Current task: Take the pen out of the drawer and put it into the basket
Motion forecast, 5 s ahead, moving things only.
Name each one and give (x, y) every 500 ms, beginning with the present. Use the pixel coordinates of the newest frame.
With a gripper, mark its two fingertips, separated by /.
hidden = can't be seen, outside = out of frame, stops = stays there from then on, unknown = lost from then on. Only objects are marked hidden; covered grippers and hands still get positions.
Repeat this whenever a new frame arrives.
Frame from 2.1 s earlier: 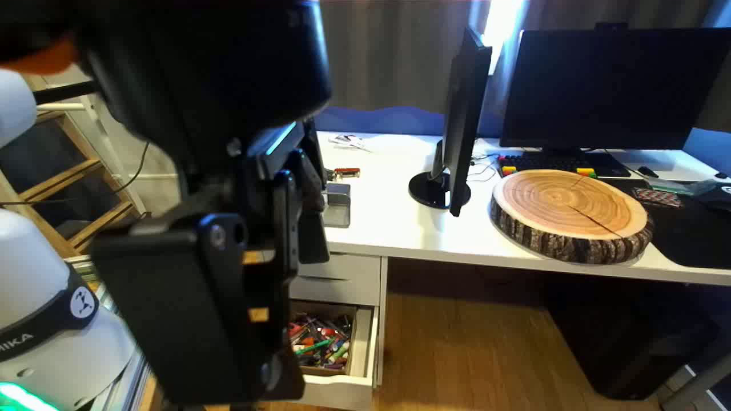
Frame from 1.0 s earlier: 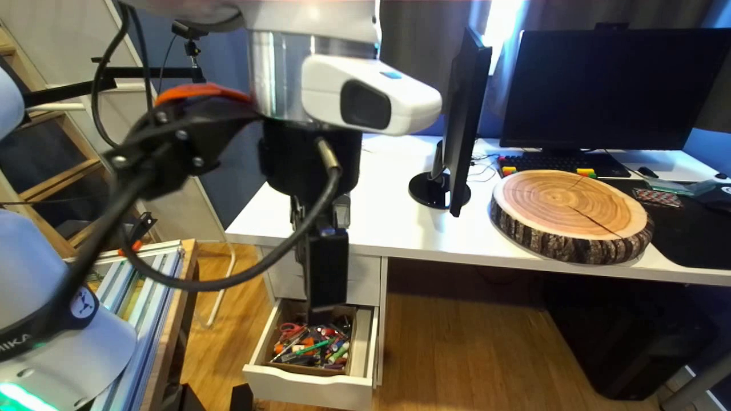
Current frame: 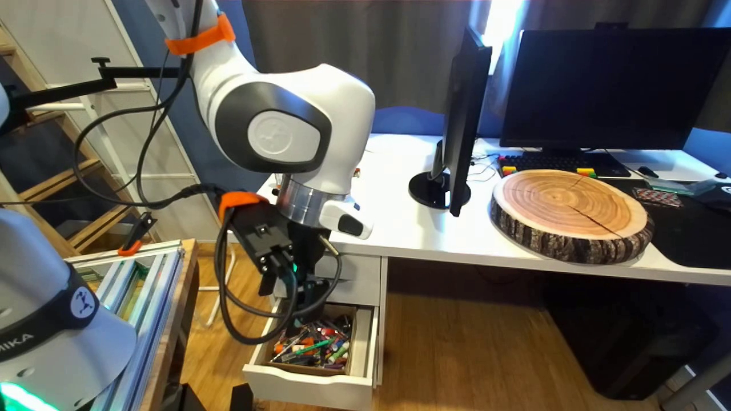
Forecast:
gripper: (293, 333)/(268, 296) (300, 325)/(272, 291) (312, 290)/(280, 269) (315, 302)/(288, 282) (316, 310)/(291, 289) (313, 315)/(288, 293) (301, 323)/(280, 299) (303, 331)/(286, 306) (311, 345)/(294, 319) (317, 350)/(301, 326) (321, 355)/(307, 335)

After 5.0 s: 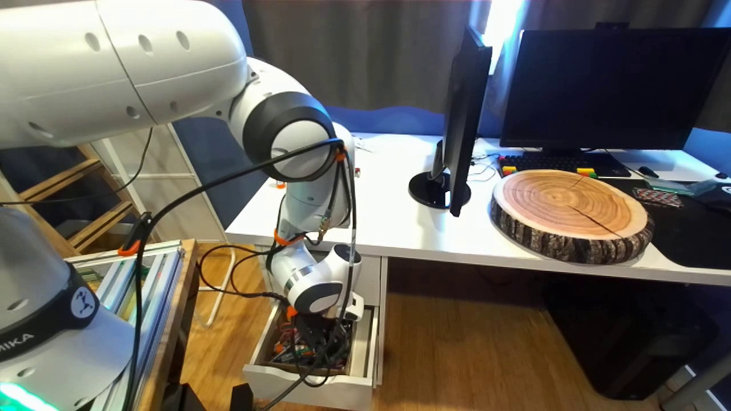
green pen: (312, 347) (312, 348) (312, 349) (312, 347) (311, 341) (310, 332) (310, 321) (310, 316) (320, 307) (337, 275) (353, 235)
gripper: (321, 355)/(307, 335) (324, 355)/(310, 335) (323, 352)/(317, 344) (322, 346)/(319, 343) (326, 341)/(324, 338) (328, 332)/(325, 329) (326, 317)/(323, 314) (325, 307)/(323, 305) (334, 302)/(331, 299) (364, 259)/(361, 257) (373, 220)/(369, 218)

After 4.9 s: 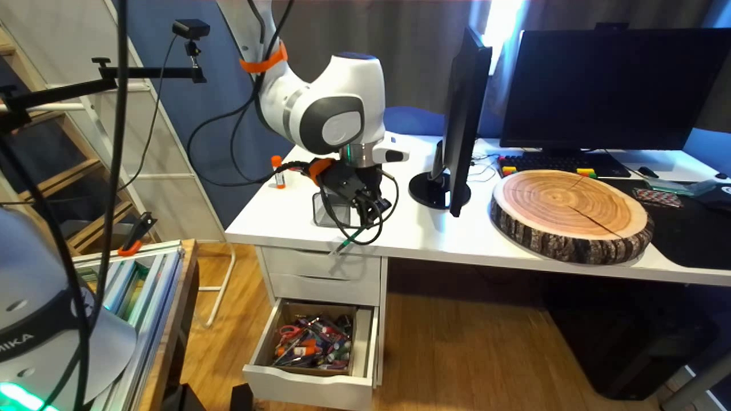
green pen: (348, 240) (364, 223) (376, 229) (382, 233) stops
gripper: (369, 227)/(366, 225) (387, 210)/(384, 208) (396, 219)/(393, 217) (400, 224)/(397, 222) (400, 224)/(385, 212) (396, 218)/(374, 200) (389, 212)/(369, 192) (376, 204)/(366, 177) (361, 212)/(356, 181) (346, 212)/(345, 180) (333, 206)/(334, 174)

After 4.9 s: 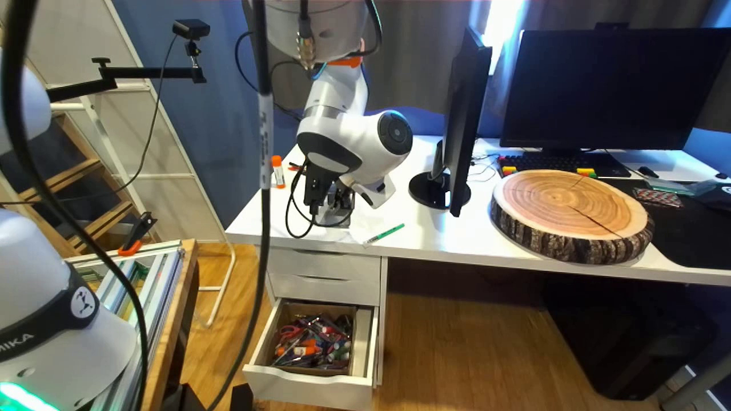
gray mesh basket: (332, 205) (332, 205) (333, 199) (335, 191) (338, 188) (342, 189) stops
gripper: (334, 208)/(335, 176) (334, 198)/(335, 173) (336, 189)/(336, 181) (335, 177)/(335, 175) (334, 171)/(333, 170) (334, 171)/(333, 170) (334, 173)/(333, 173) (336, 176)/(334, 175) (349, 175)/(332, 171) (376, 162)/(348, 156) (396, 181)/(367, 173)

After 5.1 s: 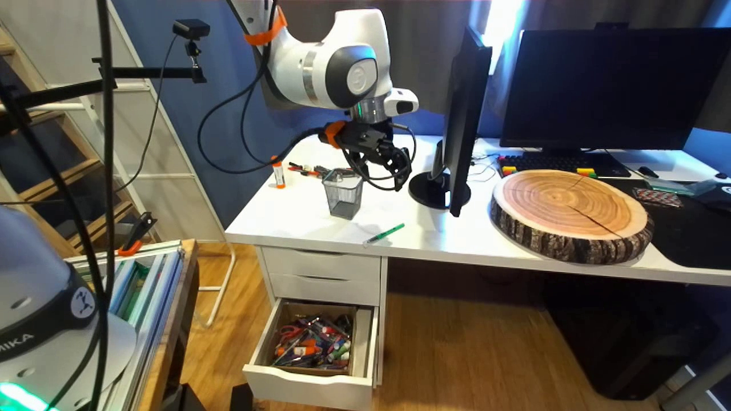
green pen: (384, 234) (384, 234) (384, 234) (384, 234) (384, 234) (385, 234) (389, 233) (380, 215) (355, 189) (344, 170) (343, 172)
gripper: (398, 188)/(368, 180) (401, 200)/(371, 190) (406, 216)/(378, 204) (409, 224)/(382, 212) (411, 230)/(386, 218) (406, 228)/(395, 223) (407, 223)/(404, 222) (401, 201)/(398, 199) (379, 165)/(376, 163) (365, 134)/(362, 133) (361, 132)/(357, 131)

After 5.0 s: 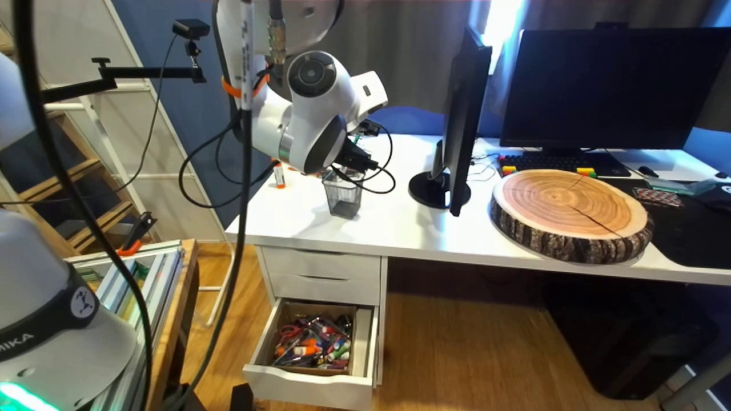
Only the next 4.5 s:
green pen: (343, 172) (346, 182) (347, 187) (348, 191) stops
gripper: (361, 132)/(357, 131) (362, 139)/(359, 138) (365, 144)/(361, 143) (370, 150)/(360, 147) (381, 151)/(357, 143) (380, 143)/(350, 134) (370, 145)/(340, 135) (363, 144)/(333, 132) (361, 142)/(331, 129) (355, 139)/(326, 126)

